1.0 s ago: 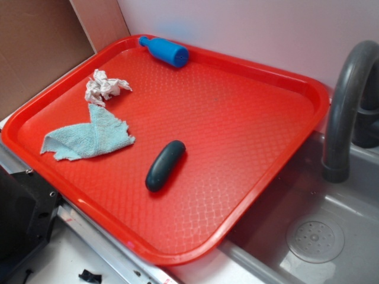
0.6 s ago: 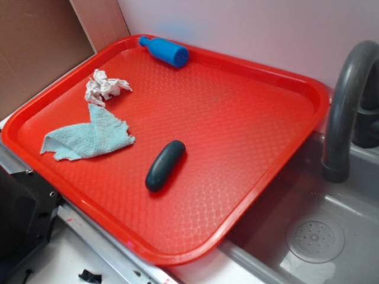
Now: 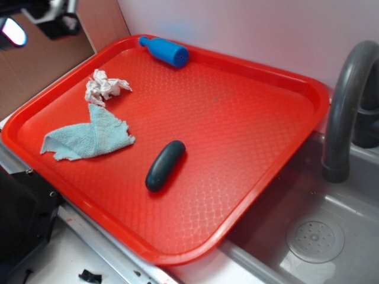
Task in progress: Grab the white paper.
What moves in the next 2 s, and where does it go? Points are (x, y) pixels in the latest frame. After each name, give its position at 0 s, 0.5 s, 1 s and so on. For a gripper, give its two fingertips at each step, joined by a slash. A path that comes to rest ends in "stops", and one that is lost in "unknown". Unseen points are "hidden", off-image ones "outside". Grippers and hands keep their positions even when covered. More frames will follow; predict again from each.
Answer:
crumpled white paper: (105, 88) (105, 88) (105, 88) (103, 91) (98, 80)
robot's right gripper: (25, 41)/(68, 31) (62, 73)/(101, 53) (80, 94)/(116, 77) (88, 102)/(122, 85) (93, 88)/(110, 82)

